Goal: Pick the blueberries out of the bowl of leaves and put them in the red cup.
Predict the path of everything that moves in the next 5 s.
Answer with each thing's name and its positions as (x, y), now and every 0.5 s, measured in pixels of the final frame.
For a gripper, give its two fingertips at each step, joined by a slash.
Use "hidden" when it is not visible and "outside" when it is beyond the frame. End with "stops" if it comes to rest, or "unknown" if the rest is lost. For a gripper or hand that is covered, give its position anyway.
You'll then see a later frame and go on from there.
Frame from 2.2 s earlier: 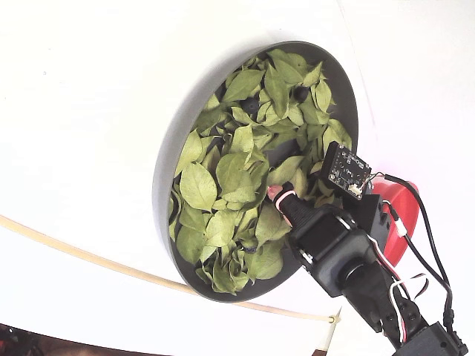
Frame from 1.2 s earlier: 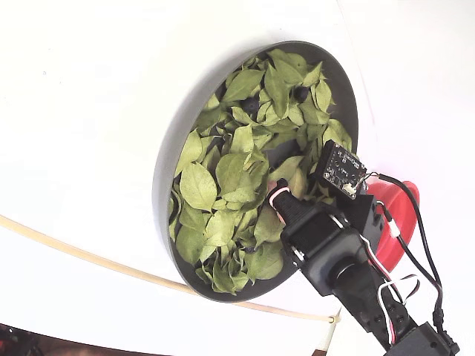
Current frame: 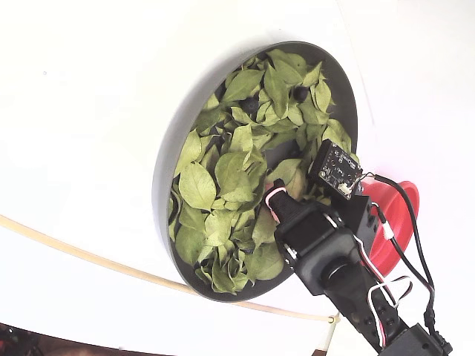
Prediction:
green leaf: (266, 226) (267, 226) (274, 225) (289, 222) (305, 221) (319, 222) (329, 230) (338, 237) (359, 238) (382, 240) (407, 249)
gripper: (273, 200)/(271, 198) (275, 198)/(274, 196) (283, 194)/(282, 192) (299, 189)/(298, 187) (319, 187)/(318, 185) (336, 192)/(335, 190) (353, 207)/(352, 205) (352, 218)/(350, 216) (380, 218)/(379, 216) (404, 222)/(403, 219) (428, 233)/(427, 231)

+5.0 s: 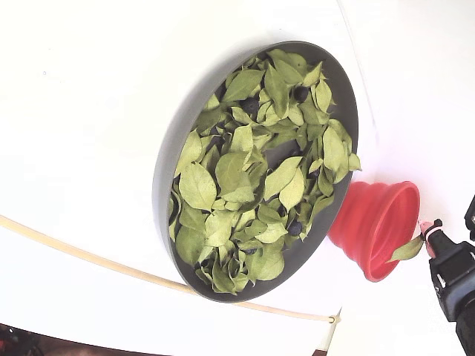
gripper: (428, 233)/(427, 231) (424, 245)/(421, 238) (402, 251)/(399, 244) (389, 253)/(386, 246) (361, 265)/(358, 258) (352, 258)/(348, 250) (332, 254)/(328, 247) (314, 253)/(309, 245) (311, 244)/(306, 237) (304, 240)/(299, 233) (304, 236)/(299, 228)

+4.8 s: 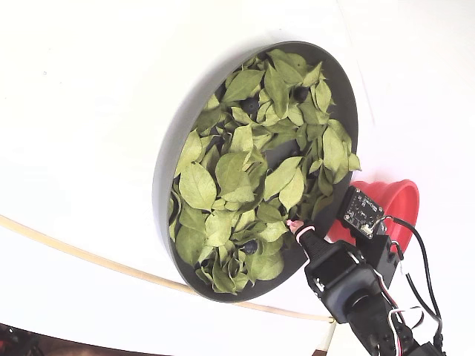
gripper: (305, 237)/(300, 229) (308, 231)/(304, 223) (308, 230)/(304, 221) (304, 229)/(299, 220) (313, 231)/(308, 222) (315, 235)/(310, 225) (321, 237)/(317, 227) (312, 239)/(308, 229) (305, 239)/(301, 229) (303, 235)/(299, 224) (302, 228)/(299, 218)

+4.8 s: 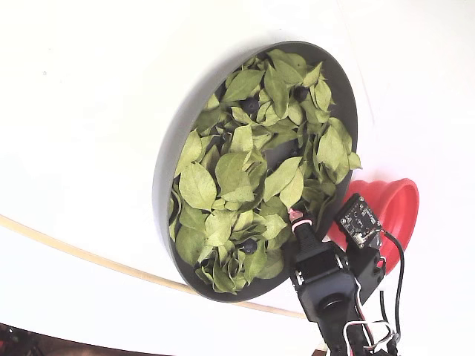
gripper: (303, 232)/(299, 222) (300, 228)/(297, 217) (295, 226)/(293, 218) (295, 226)/(294, 223) (298, 229)/(297, 226) (303, 227)/(302, 225) (312, 227)/(311, 225) (321, 231)/(320, 229) (338, 232)/(337, 229) (358, 231)/(357, 229) (356, 242)/(355, 239)

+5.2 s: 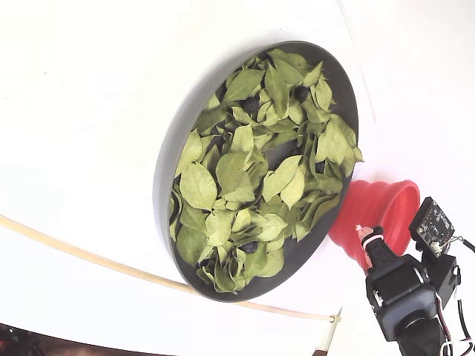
gripper: (367, 241)/(366, 238) (378, 246)/(378, 244) (404, 248)/(404, 245) (398, 248)/(397, 246) (404, 246)/(402, 234) (401, 247)/(399, 236) (386, 250)/(384, 240) (376, 249)/(373, 239) (348, 255)/(345, 246) (321, 262)/(317, 253) (311, 267)/(307, 258)

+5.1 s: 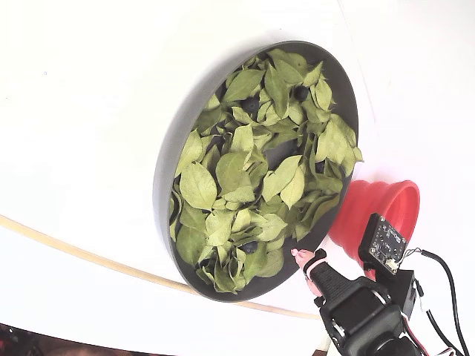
gripper: (308, 268)/(303, 259) (277, 278)/(272, 270) (266, 272)/(261, 264) (260, 264)/(255, 256) (257, 258)/(252, 250) (260, 253)/(255, 245) (256, 258)/(251, 248) (252, 262)/(246, 251) (253, 264)/(248, 254) (252, 263)/(249, 256) (251, 264)/(249, 260)

